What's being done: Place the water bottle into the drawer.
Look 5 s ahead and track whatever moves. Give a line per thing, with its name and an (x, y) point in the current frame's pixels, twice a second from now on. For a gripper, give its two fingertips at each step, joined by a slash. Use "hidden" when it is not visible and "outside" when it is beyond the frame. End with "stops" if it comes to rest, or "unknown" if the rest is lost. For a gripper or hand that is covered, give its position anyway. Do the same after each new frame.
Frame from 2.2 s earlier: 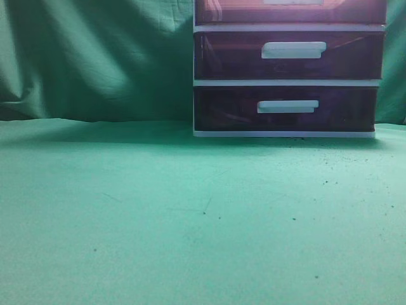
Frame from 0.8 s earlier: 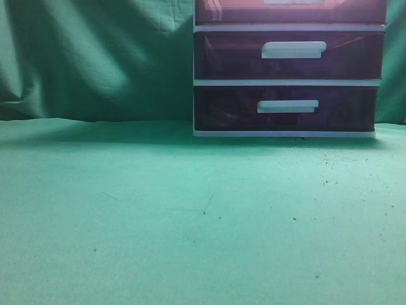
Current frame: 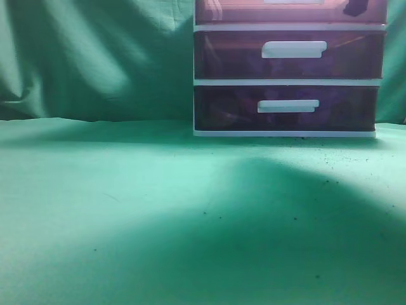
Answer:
translucent purple drawer: (290, 11) (293, 10) (295, 9) (298, 9) (299, 9) (299, 9) (298, 9) (294, 9) stops
clear water bottle: hidden hidden hidden hidden hidden hidden hidden (222, 4) (229, 5) (245, 5) (311, 7)
black gripper: (345, 11)/(355, 15) (350, 13)/(360, 16) (355, 15)/(366, 18) (382, 15)/(391, 19) (397, 16)/(405, 20) (397, 17)/(405, 21) (395, 16)/(404, 20) (387, 16)/(398, 20) (386, 16)/(397, 20) stops

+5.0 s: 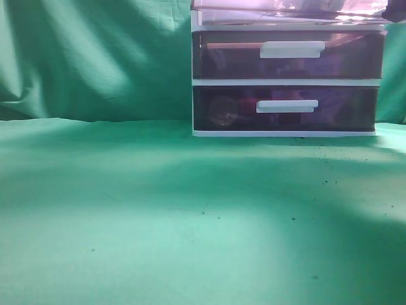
clear water bottle: (317, 7) (309, 7) (300, 8) hidden hidden hidden hidden hidden hidden hidden hidden
black gripper: (383, 15)/(395, 21) (363, 8)/(374, 12) (341, 11)/(352, 13) (309, 7)/(333, 23) (287, 8)/(319, 20) (282, 7)/(314, 15) outside outside outside outside outside

